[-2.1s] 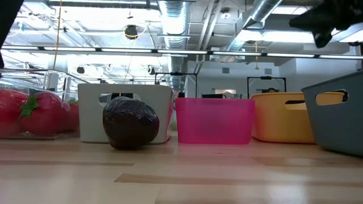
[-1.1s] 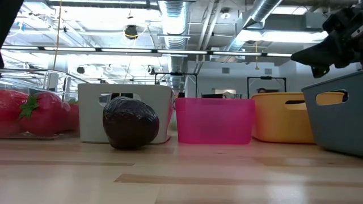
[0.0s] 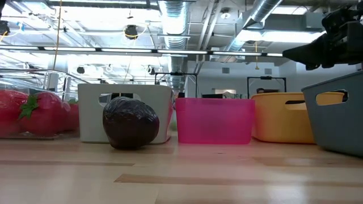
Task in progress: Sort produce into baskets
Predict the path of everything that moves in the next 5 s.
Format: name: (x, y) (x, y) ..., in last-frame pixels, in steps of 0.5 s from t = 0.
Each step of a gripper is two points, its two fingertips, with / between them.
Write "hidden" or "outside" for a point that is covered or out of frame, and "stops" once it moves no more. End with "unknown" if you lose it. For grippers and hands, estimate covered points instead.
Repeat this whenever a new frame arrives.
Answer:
dark avocado: (131, 123) (131, 123) (131, 123) (131, 123) (131, 123) (131, 123) (131, 123) (130, 123) (146, 91) (175, 38) (207, 50)
robot's left gripper: outside outside (137, 17)/outside (116, 41)/(166, 21) (96, 78)/(157, 73) (98, 109)/(159, 111) (106, 118)/(164, 121) (105, 128)/(160, 133) (105, 121)/(145, 125) (140, 50)/(182, 43) (198, 61)/(228, 54)

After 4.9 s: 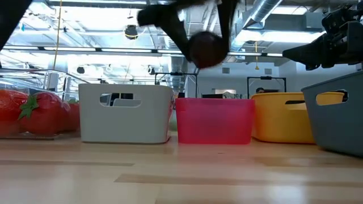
robot's left gripper: (191, 55)/(223, 47) (195, 69)/(234, 59) (189, 31)/(217, 14) outside outside outside (110, 10)/(110, 10) (99, 27)/(99, 27) (96, 36)/(96, 36) (96, 49)/(96, 49) (97, 54)/(97, 54)

